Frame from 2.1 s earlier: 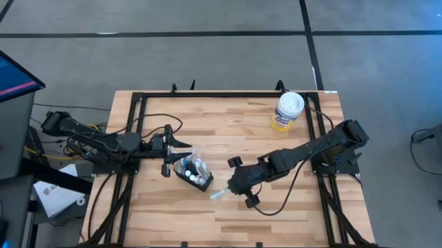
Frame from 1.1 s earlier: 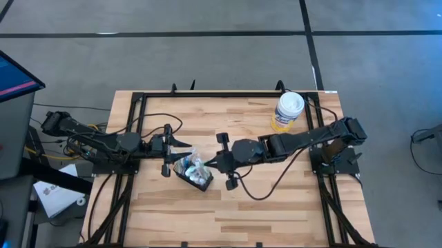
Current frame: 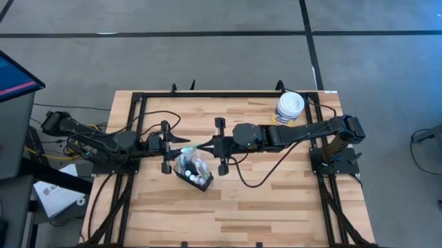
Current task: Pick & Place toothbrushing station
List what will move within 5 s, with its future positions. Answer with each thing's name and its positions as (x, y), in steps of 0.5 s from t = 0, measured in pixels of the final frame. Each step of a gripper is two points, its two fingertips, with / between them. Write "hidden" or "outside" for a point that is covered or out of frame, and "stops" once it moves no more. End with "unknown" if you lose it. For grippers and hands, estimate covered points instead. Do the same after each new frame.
robot's left gripper: (191, 142)/(191, 148) (189, 139)/(190, 145) (188, 141)/(188, 147) (185, 140)/(185, 152) (186, 139)/(186, 152) (188, 140)/(189, 153) (188, 140)/(188, 154) (187, 143)/(188, 149) (188, 146)/(188, 147) (188, 147)/(188, 147) (184, 147)/(184, 147)

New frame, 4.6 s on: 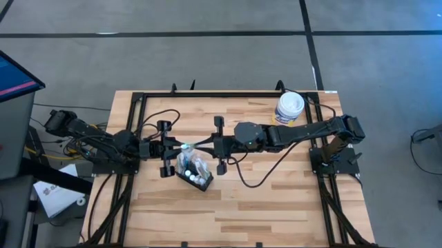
wrapped green toothbrush: (192, 146) (188, 148) (184, 153) (179, 163) (172, 166) (164, 166) (169, 166) (173, 165) (175, 165) stops
robot's left gripper: (188, 147)/(188, 147) (183, 148)/(183, 148) (180, 149)/(180, 149) (172, 161)/(172, 162) (169, 165)/(169, 165) (160, 165)/(160, 165) (167, 162)/(167, 162) (169, 163)/(169, 163) (171, 161)/(171, 161) (172, 162)/(172, 162) (176, 162)/(176, 162)

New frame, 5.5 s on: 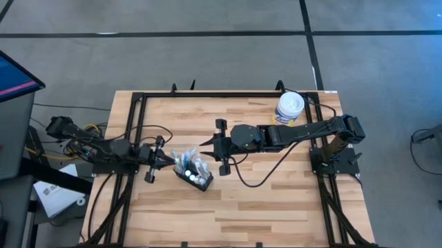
robot's left gripper: (177, 162)/(177, 162) (178, 162)/(177, 164) (179, 164)/(179, 165) (180, 165)/(180, 167) (181, 163)/(179, 169) (180, 160)/(178, 169) (177, 156)/(176, 165) (178, 146)/(179, 154) (170, 142)/(170, 151) (167, 143)/(167, 151) (166, 142)/(165, 151)
robot's right gripper: (200, 152)/(200, 146) (201, 152)/(200, 146) (201, 152)/(200, 146) (201, 152)/(200, 146) (201, 152)/(200, 146) (201, 152)/(200, 146) (201, 151)/(200, 145) (211, 152)/(211, 148) (234, 149)/(234, 148) (253, 148)/(253, 148) (267, 147)/(267, 147)

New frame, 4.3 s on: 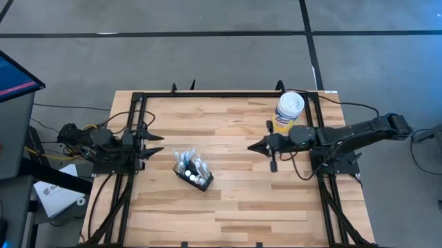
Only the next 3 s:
robot's left gripper: (165, 139)/(164, 147) (166, 142)/(166, 151) (166, 143)/(166, 151) (170, 153)/(169, 161) (172, 157)/(170, 165) stops
robot's right gripper: (247, 148)/(247, 148) (262, 147)/(262, 147) (274, 147)/(274, 147) (278, 154)/(278, 154) stops

